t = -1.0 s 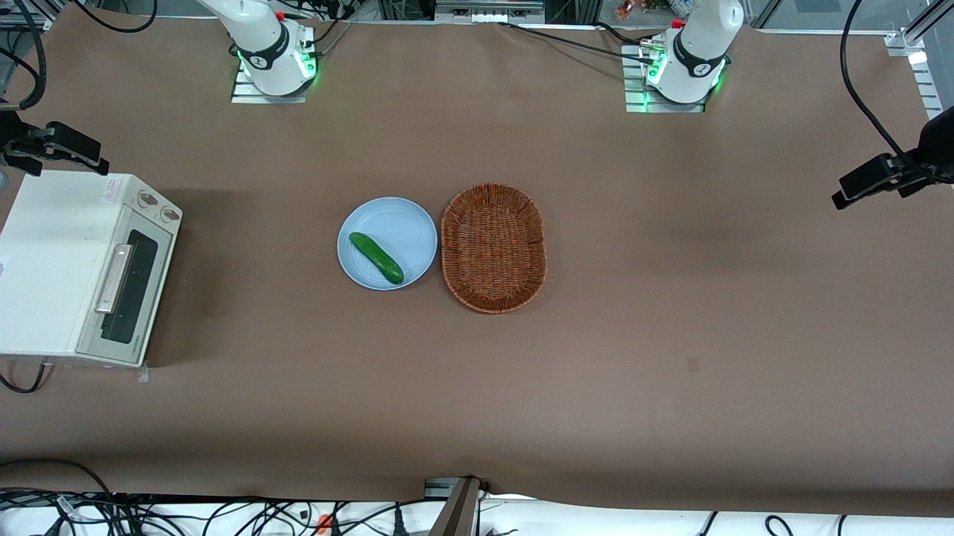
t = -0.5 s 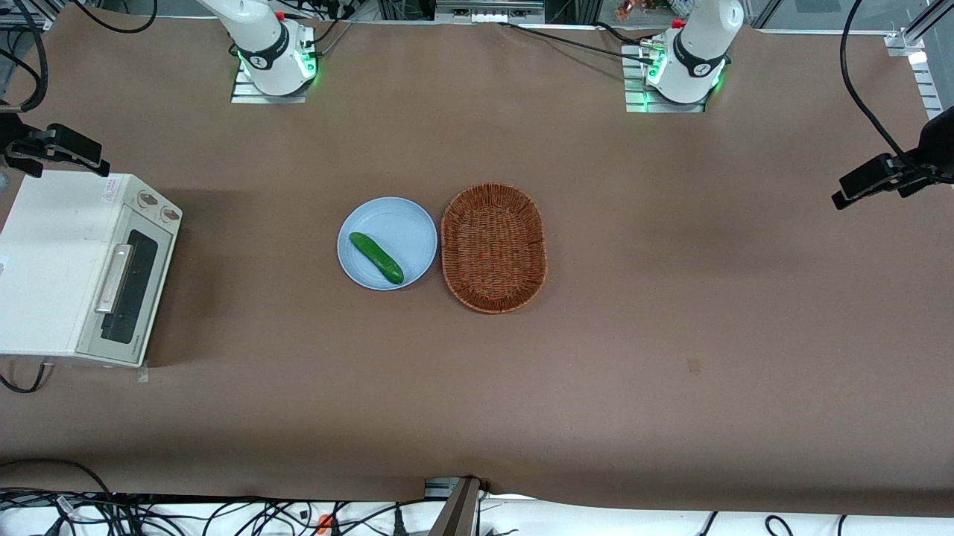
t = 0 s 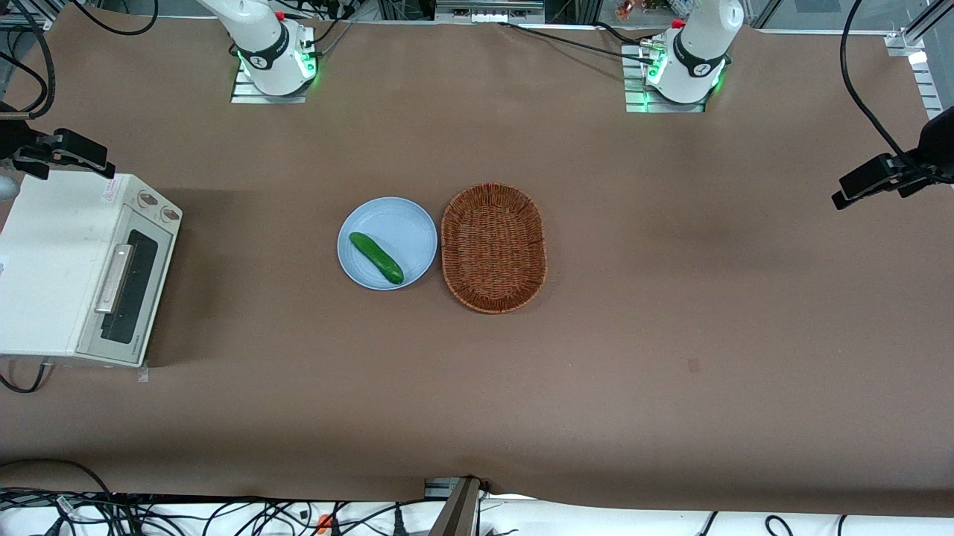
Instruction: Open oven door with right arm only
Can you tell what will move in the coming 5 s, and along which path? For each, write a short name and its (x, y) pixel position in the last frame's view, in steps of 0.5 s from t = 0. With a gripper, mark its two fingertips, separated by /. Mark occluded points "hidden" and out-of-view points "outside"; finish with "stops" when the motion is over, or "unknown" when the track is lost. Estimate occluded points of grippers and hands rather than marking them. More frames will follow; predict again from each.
gripper: (50, 174)/(110, 173) (52, 175)/(112, 174) (68, 180)/(127, 177) (110, 190)/(149, 187) (169, 205)/(172, 205) (171, 232)/(172, 232) (143, 250)/(143, 250) (114, 265)/(115, 265) stops

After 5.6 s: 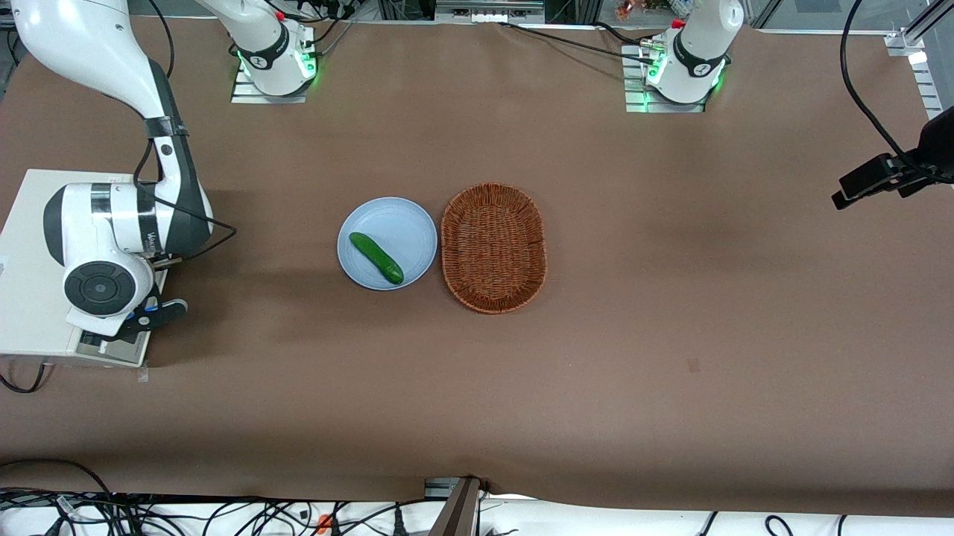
white toaster oven door: (134, 289) (153, 290) (169, 292) (183, 296) (189, 299) stops
gripper: (136, 269)/(137, 269) (167, 275)/(167, 275) (212, 287)/(212, 287) (234, 295)/(235, 295) (237, 295)/(237, 295) (238, 280)/(238, 280) (235, 279)/(236, 279) (194, 286)/(225, 288) (141, 261)/(191, 262) (76, 194)/(133, 195) (41, 154)/(99, 154)

